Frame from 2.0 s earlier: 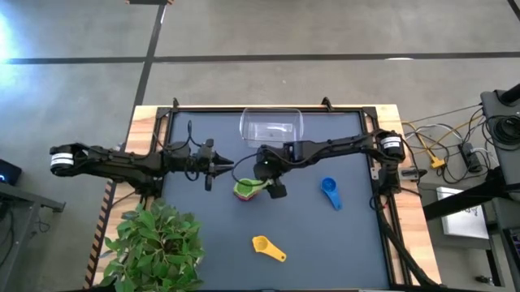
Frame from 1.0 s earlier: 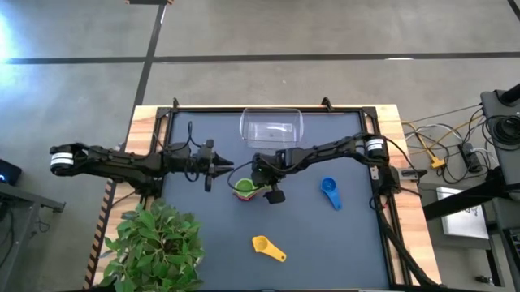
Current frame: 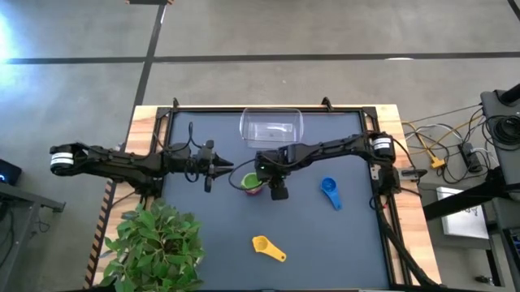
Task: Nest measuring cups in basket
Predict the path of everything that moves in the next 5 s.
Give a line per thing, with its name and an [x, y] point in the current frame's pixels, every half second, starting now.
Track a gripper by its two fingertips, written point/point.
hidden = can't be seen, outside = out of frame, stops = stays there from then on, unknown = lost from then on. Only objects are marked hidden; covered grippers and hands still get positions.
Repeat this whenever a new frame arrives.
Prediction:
green measuring cup: [256, 181] [277, 182] [289, 185] stops
red measuring cup: [255, 184] [276, 185] [287, 188] stops
blue measuring cup: [331, 191] [331, 191] [331, 191] [331, 191] [331, 191] [331, 191] [325, 188] [319, 184] [313, 182] [305, 184] [298, 186]
robot's left gripper: [234, 166]/[234, 169] [230, 166]/[230, 170] [218, 160]/[218, 164] [207, 158]/[207, 162] [204, 159]/[204, 164] [202, 161]/[202, 165] stops
robot's right gripper: [268, 184]/[267, 178] [290, 189]/[290, 183] [302, 194]/[302, 188] [300, 196]/[300, 187] [315, 186]/[318, 175] [328, 183]/[333, 176] [329, 184]/[335, 178] [329, 182]/[329, 182] [306, 173]/[306, 173] [288, 179]/[288, 179] [285, 177]/[285, 177]

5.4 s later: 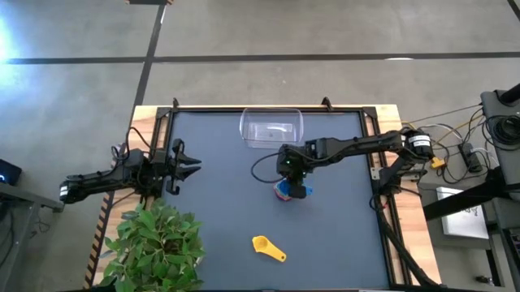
yellow measuring cup: [267, 247] [267, 247] [267, 247] [267, 247] [267, 247] [267, 247] [266, 247] [266, 245] [267, 236] [280, 208] [288, 190]
robot's right gripper: [285, 182]/[284, 178] [281, 200]/[280, 193] [283, 223]/[282, 216] [276, 237]/[275, 229] [278, 250]/[278, 243] [277, 263]/[277, 250] [269, 259]/[275, 240] [274, 251]/[279, 237] [278, 246]/[280, 240] [288, 216]/[291, 209] [306, 189]/[309, 182]

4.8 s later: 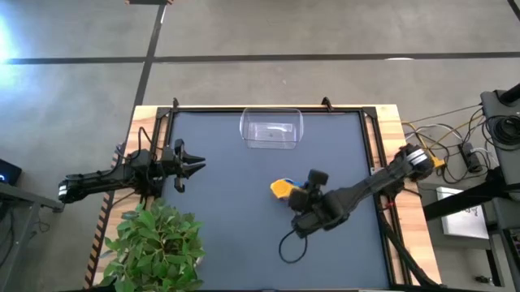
robot's right gripper: [298, 196]/[300, 189] [306, 194]/[308, 186] [306, 189]/[308, 182] [304, 191]/[305, 183] [304, 193]/[305, 185] [301, 194]/[304, 178] [301, 188]/[303, 182] [307, 193]/[307, 188] [306, 198]/[308, 182] [305, 194]/[304, 178] [305, 193]/[304, 178]

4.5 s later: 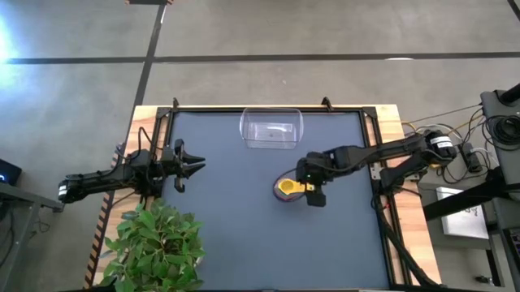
green measuring cup: [291, 188] [291, 188] [291, 188] [290, 187] [289, 184] [282, 163] [276, 151] [270, 141] [263, 132] stops
red measuring cup: [288, 191] [288, 191] [288, 191] [288, 190] [288, 187] [280, 164] [273, 153] [268, 144] [262, 135] stops
blue measuring cup: [292, 188] [292, 188] [292, 188] [291, 186] [290, 183] [284, 162] [277, 151] [271, 141] [264, 131] stops
yellow measuring cup: [293, 187] [293, 187] [292, 187] [291, 185] [291, 182] [285, 161] [279, 149] [271, 140] [264, 130] stops
robot's right gripper: [305, 194]/[304, 178] [305, 193]/[304, 178] [300, 194]/[301, 178] [301, 197]/[301, 183] [300, 191]/[300, 186] [295, 172]/[295, 167] [281, 132]/[282, 126] [278, 128]/[278, 123] [275, 134]/[276, 127] [281, 124]/[282, 115] [300, 125]/[300, 116]

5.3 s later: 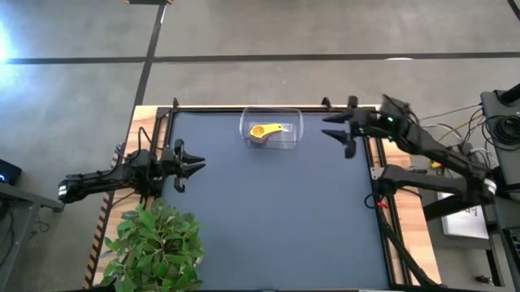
robot's right gripper: [321, 130]/[321, 121] [340, 141]/[341, 134] [336, 146]/[337, 141] [331, 148]/[332, 145] stops

